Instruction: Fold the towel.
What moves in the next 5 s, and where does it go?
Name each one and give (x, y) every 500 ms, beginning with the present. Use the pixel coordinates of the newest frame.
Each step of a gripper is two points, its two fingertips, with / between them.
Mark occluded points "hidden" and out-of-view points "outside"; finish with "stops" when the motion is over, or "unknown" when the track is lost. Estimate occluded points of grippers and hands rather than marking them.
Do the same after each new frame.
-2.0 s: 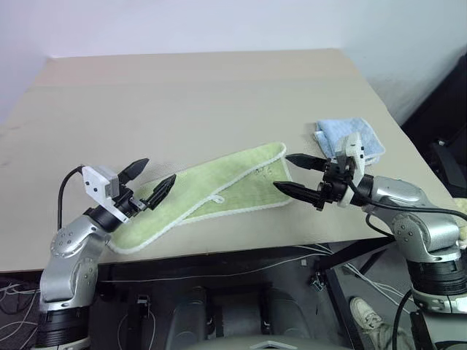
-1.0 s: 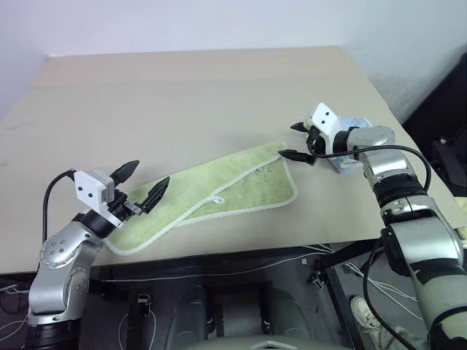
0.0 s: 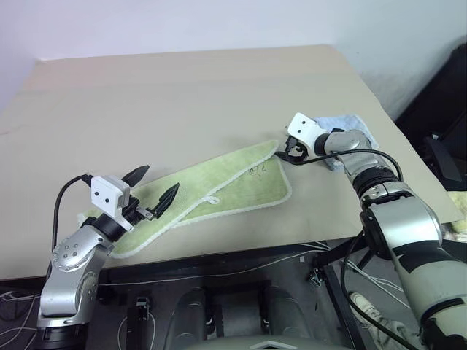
green towel with white trim: (192, 195) (197, 190) (201, 186) (212, 156) (218, 137) (220, 134) (222, 135) (224, 136) (202, 101) (186, 85) (182, 151)
left gripper: (150, 166)/(180, 183) (148, 169)/(178, 187) (147, 172)/(177, 190) (157, 177)/(183, 198) (174, 184)/(194, 211) (181, 188)/(194, 211) (181, 188)/(188, 200) (180, 188)/(181, 190) (112, 94)/(113, 96) (69, 49)/(70, 52) (75, 154)/(77, 156)
right gripper: (287, 131)/(274, 153) (281, 124)/(274, 137) (276, 116)/(274, 121) (280, 63)/(278, 67) (286, 29)/(284, 33) (288, 29)/(287, 33) (292, 38)/(290, 42) (296, 47)/(294, 50) (308, 31)/(306, 35) (311, 40)/(309, 45) (295, 147)/(293, 152)

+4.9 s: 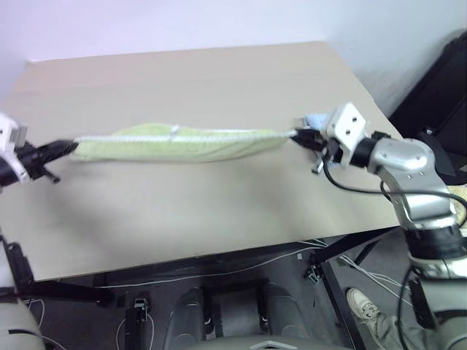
green towel with white trim: (181, 144) (188, 181) (186, 188) (186, 191) (186, 185) stops
left gripper: (77, 142)/(78, 144) (70, 199)/(71, 201) (68, 197)/(70, 199) (74, 184)/(76, 186) (82, 169)/(84, 171) (90, 153)/(92, 156) (90, 154)/(110, 166) (134, 157)/(153, 176) (183, 171)/(198, 192) (193, 180)/(208, 202) (195, 181)/(210, 204)
right gripper: (293, 132)/(291, 136) (304, 209)/(301, 214) (307, 200)/(304, 205) (305, 187)/(302, 192) (295, 173)/(292, 178) (287, 161)/(283, 166) (288, 156)/(282, 170) (306, 180)/(304, 181) (298, 195)/(295, 192) (287, 204)/(279, 196) (290, 203)/(281, 188)

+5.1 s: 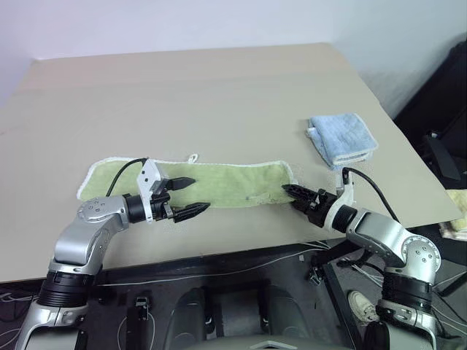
green towel with white trim: (187, 182) (196, 183) (217, 184) (203, 183) (192, 183) (192, 183) (192, 183) (192, 183) (191, 183) stops
left gripper: (196, 181)/(211, 204) (196, 178)/(212, 201) (198, 172)/(214, 195) (195, 175)/(211, 198) (191, 176)/(207, 199) (177, 161)/(196, 182) (171, 150)/(192, 169) (177, 149)/(197, 168) (178, 153)/(198, 171) (174, 159)/(193, 179) (171, 166)/(190, 186)
right gripper: (290, 203)/(282, 186) (301, 199)/(297, 194) (323, 192)/(319, 189) (284, 173)/(281, 171) (239, 188)/(236, 187) (234, 191)/(226, 198) (258, 145)/(244, 162) (277, 77)/(254, 92) (273, 72)/(250, 93) (265, 26)/(241, 54) (257, 7)/(233, 39)

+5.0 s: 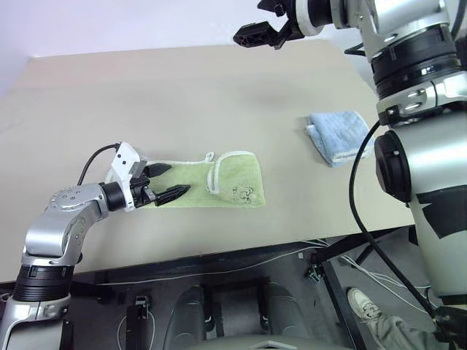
left gripper: (171, 166)/(190, 186) (167, 169)/(186, 189) (172, 162)/(193, 181) (186, 168)/(201, 182) (202, 178)/(210, 186) (217, 187)/(219, 190) (183, 191)/(188, 189) (142, 196)/(151, 189) (101, 201)/(115, 189) (105, 200)/(116, 188) (113, 195)/(120, 183)
right gripper: (257, 7)/(233, 39) (259, 1)/(235, 34) (253, 107)/(233, 117) (244, 129)/(229, 136) (240, 147)/(231, 152) (236, 165)/(233, 167) (233, 163)/(225, 172) (227, 160)/(215, 177) (221, 157)/(206, 183) (227, 159)/(210, 183) (232, 159)/(215, 182)

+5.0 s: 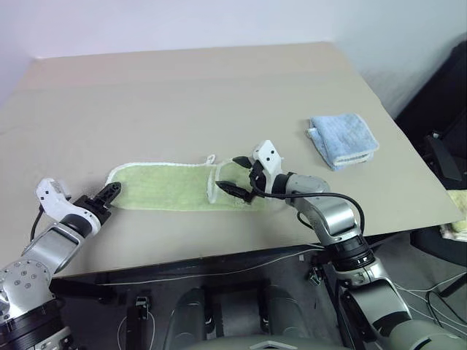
green towel with white trim: (188, 187) (193, 185) (203, 179) (217, 180) (226, 180) (227, 182) stops
left gripper: (113, 195)/(120, 183) (139, 177)/(141, 173) (164, 151)/(166, 147) (205, 161)/(207, 158) (233, 164)/(236, 163) (232, 161)/(239, 165) (232, 159)/(242, 167) (210, 144)/(219, 153) (217, 165)/(218, 167) (228, 182)/(230, 184) (217, 179)/(222, 186)
right gripper: (232, 159)/(215, 182) (241, 156)/(223, 179) (256, 147)/(236, 167) (281, 144)/(258, 160) (298, 142)/(274, 155) (300, 143)/(276, 155) (302, 144)/(277, 155) (279, 146)/(264, 153) (240, 147)/(237, 149) (229, 164)/(227, 166) (231, 162)/(226, 167)

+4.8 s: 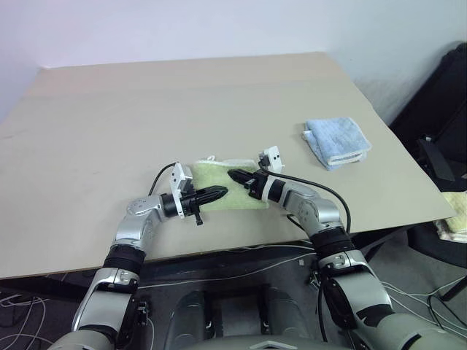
green towel with white trim: (228, 184) (228, 184) (231, 185) (237, 185) (243, 185) (247, 186) (232, 180) (154, 151) (73, 153) (69, 159) (67, 162)
left gripper: (226, 189)/(228, 190) (202, 164)/(213, 178) (187, 156)/(201, 169) (203, 164)/(213, 170) (219, 172)/(226, 171) (227, 180)/(232, 177) (214, 179)/(216, 177) (136, 150)/(138, 147) (57, 162)/(58, 158) (62, 170)/(63, 167) (59, 176)/(60, 166)
right gripper: (229, 171)/(227, 172) (234, 150)/(224, 160) (242, 141)/(228, 154) (250, 147)/(236, 159) (259, 152)/(243, 164) (264, 153)/(247, 164) (264, 150)/(248, 161) (262, 147)/(245, 158) (253, 150)/(238, 162) (246, 154)/(232, 168) (244, 153)/(231, 168)

